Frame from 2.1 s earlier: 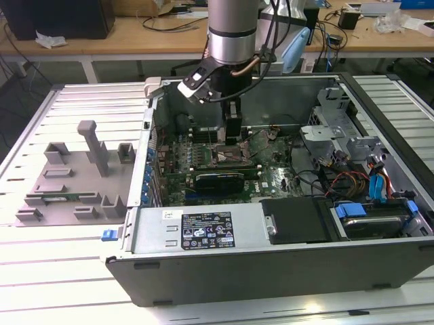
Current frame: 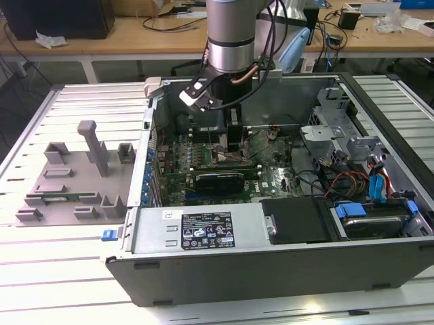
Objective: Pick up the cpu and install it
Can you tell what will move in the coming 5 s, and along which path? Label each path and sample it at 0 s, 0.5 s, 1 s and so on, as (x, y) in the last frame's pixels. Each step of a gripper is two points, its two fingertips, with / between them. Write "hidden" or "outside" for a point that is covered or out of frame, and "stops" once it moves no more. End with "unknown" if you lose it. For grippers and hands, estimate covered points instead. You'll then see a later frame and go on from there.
gripper: (233, 151)/(231, 137) (233, 153)/(231, 139) (233, 154)/(231, 140) (233, 155)/(231, 141) (232, 156)/(230, 143) (232, 158)/(230, 145) (230, 162)/(228, 149) stops

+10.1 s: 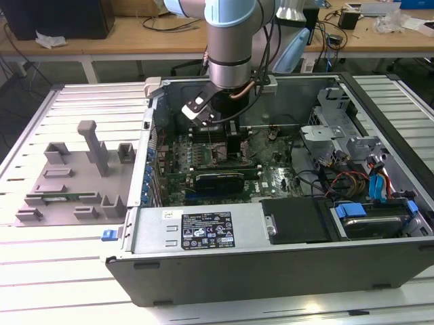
gripper: (232, 160)/(229, 143) (232, 159)/(229, 143) (231, 158)/(229, 145) (231, 155)/(230, 149) stops

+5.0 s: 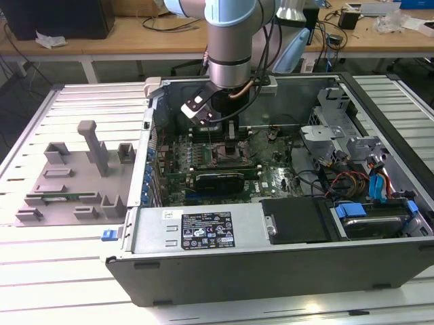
gripper: (230, 153)/(230, 153) (230, 150)/(230, 150) (231, 148)/(231, 148) (232, 148)/(232, 148) (232, 147)/(232, 147) (233, 142)/(233, 142) (233, 142)/(233, 141) (233, 142)/(233, 141) (233, 141)/(233, 141) (233, 139)/(233, 139) (233, 136)/(233, 136)

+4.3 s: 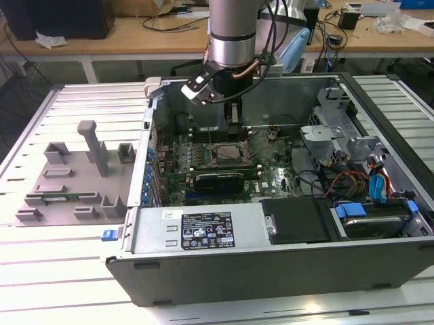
gripper: (233, 140)/(233, 139) (233, 137)/(233, 137) (233, 135)/(233, 135) (233, 134)/(233, 134) (234, 129)/(234, 129) (234, 129)/(234, 129) (236, 129)/(236, 129) (239, 129)/(239, 128) (245, 129)/(245, 128) (252, 129)/(252, 128) (256, 128)/(256, 128)

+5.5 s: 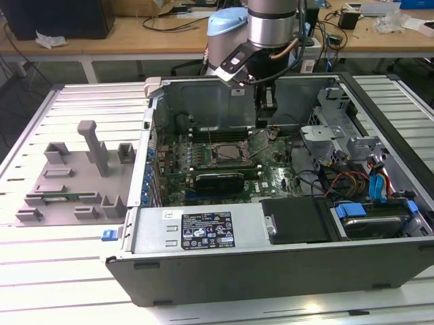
gripper: (261, 128)/(261, 128) (265, 128)/(265, 128) (268, 128)/(268, 128) (269, 128)/(269, 128) (270, 129)/(270, 129) (272, 130)/(272, 130) (274, 132)/(274, 132) (276, 132)/(276, 132) (277, 134)/(277, 134) (277, 138)/(276, 138) (276, 140)/(276, 140)

